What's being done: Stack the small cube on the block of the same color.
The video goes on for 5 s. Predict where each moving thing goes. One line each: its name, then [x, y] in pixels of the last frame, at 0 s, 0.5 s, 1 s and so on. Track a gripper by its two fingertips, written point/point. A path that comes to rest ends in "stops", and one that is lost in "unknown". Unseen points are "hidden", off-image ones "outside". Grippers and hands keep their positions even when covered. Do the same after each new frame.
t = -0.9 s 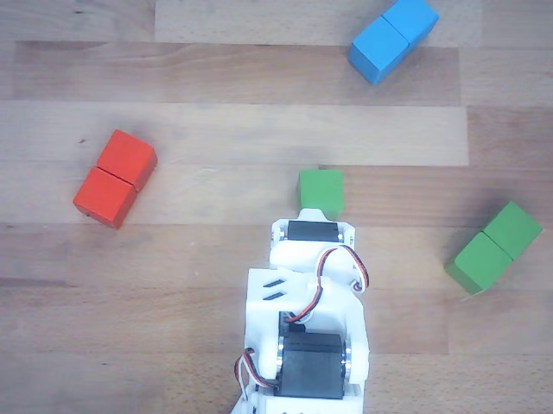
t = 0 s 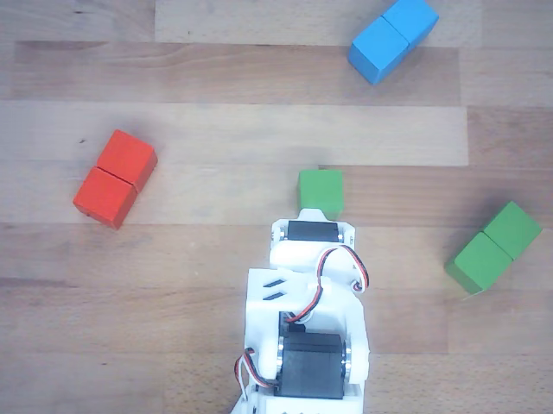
white robot gripper: [311, 211]/[311, 222] [311, 211]/[311, 222] [312, 210]/[312, 221] [316, 203]/[316, 215] [319, 180]/[319, 208] [322, 156]/[321, 210] [322, 162]/[321, 220] [322, 168]/[321, 219] [321, 176]/[321, 219] [348, 169]/[344, 211] [380, 159]/[372, 201]

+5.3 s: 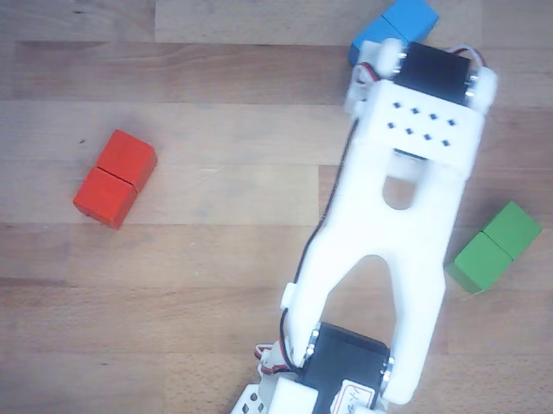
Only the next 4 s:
white robot gripper: [400, 153]/[390, 195] [458, 178]/[438, 215] [487, 199]/[462, 232] [515, 220]/[486, 250] [517, 195]/[481, 237] [473, 133]/[448, 181] [356, 94]/[352, 159] [311, 123]/[313, 191] [311, 152]/[311, 216]

